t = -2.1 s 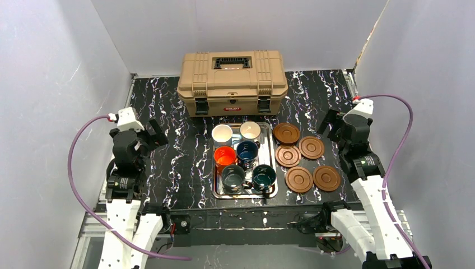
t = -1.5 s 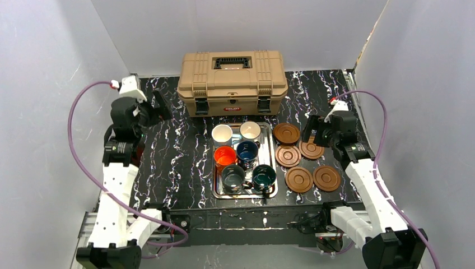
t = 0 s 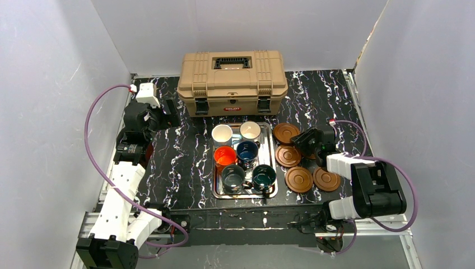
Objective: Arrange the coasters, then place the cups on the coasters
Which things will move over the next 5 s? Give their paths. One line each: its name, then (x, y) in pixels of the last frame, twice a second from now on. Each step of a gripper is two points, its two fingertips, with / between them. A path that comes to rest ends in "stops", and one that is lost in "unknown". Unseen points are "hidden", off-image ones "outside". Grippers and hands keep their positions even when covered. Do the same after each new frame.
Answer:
brown wooden coaster: (286, 133) (287, 132) (299, 125) (314, 119) (320, 116) (317, 117) (316, 117) (316, 117) (317, 118) (325, 119) (338, 121)
right gripper: (291, 140)/(296, 146) (292, 137)/(296, 142) (304, 132)/(308, 135) (319, 125)/(322, 129) (327, 121)/(330, 125) (323, 122)/(328, 126) (319, 124)/(327, 128) (302, 114)/(311, 119) (302, 116)/(310, 120) (310, 118)/(317, 121) (323, 119)/(330, 121)

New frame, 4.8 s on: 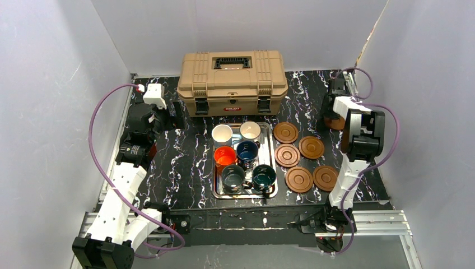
brown wooden coaster: (286, 133) (286, 133) (286, 133) (286, 133) (286, 133) (288, 132) (300, 127) (306, 124) (306, 124) (307, 124) (312, 125)
right gripper: (321, 119)/(329, 121) (327, 118)/(333, 121) (311, 111)/(322, 115) (284, 121)/(295, 124) (282, 129)/(293, 131) (288, 128)/(296, 131) (300, 122)/(307, 125) (299, 117)/(308, 119) (293, 121)/(302, 123) (293, 124)/(301, 126) (298, 124)/(306, 126)

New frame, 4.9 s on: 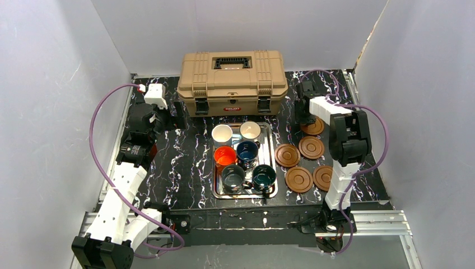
right gripper: (297, 124)/(305, 126) (302, 123)/(309, 125) (304, 122)/(311, 124) (304, 121)/(312, 123) (304, 118)/(313, 120) (304, 114)/(314, 117) (304, 115)/(313, 117) (304, 117)/(312, 119) stops

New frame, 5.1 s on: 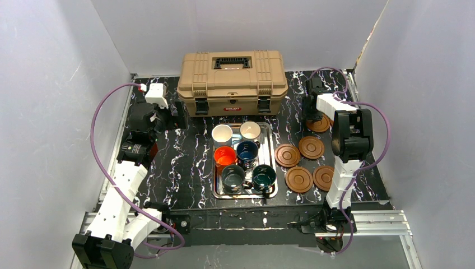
brown wooden coaster: (312, 147) (312, 147) (312, 147) (312, 147) (311, 146) (308, 144) (304, 138) (299, 130) (297, 126) (295, 123) (295, 123)
right gripper: (304, 120)/(312, 122) (304, 117)/(313, 119) (303, 118)/(314, 121) (300, 135)/(312, 139) (297, 140)/(310, 143) (293, 138)/(307, 142) (289, 133)/(302, 137) (286, 126)/(299, 129) (284, 122)/(296, 125) (285, 119)/(297, 122) (303, 114)/(314, 117)

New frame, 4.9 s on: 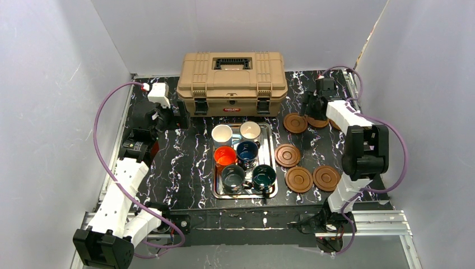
right gripper: (302, 114)/(314, 117) (306, 112)/(318, 116) (315, 114)/(324, 118) (315, 116)/(324, 119) (316, 117)/(324, 121) (316, 119)/(325, 123) (317, 121)/(326, 124) (315, 118)/(326, 123) (317, 121)/(330, 128) (311, 151)/(327, 161) (309, 162)/(328, 175)

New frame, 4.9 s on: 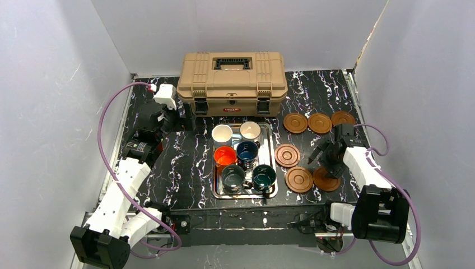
brown wooden coaster: (327, 178) (329, 176) (331, 174) (337, 163) (336, 163) (337, 161) (341, 154) (348, 144) (349, 143) stops
right gripper: (309, 163)/(327, 175) (311, 159)/(330, 173) (314, 155)/(332, 170) (324, 146)/(338, 159) (332, 151)/(341, 162) (333, 157)/(340, 165) (342, 152)/(348, 159) (349, 143)/(353, 149) (350, 143)/(354, 149) stops

